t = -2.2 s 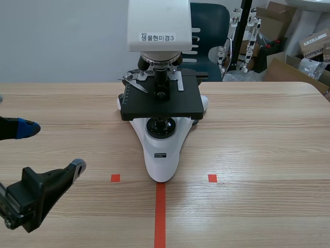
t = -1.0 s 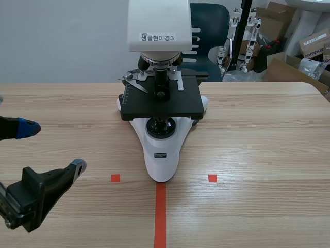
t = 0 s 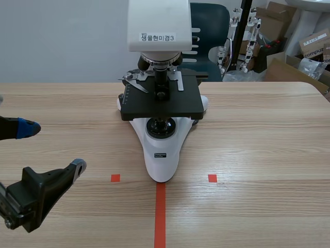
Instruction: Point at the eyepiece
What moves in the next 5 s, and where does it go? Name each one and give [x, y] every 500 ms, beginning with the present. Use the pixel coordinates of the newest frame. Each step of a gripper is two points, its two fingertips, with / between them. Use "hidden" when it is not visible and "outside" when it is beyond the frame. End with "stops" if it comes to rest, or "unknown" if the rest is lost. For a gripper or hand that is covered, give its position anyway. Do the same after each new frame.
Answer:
robot's right gripper: outside outside outside outside outside outside outside [325, 77]/outside [279, 109]/[322, 90] [247, 140]/[306, 110] [209, 162]/[261, 124]

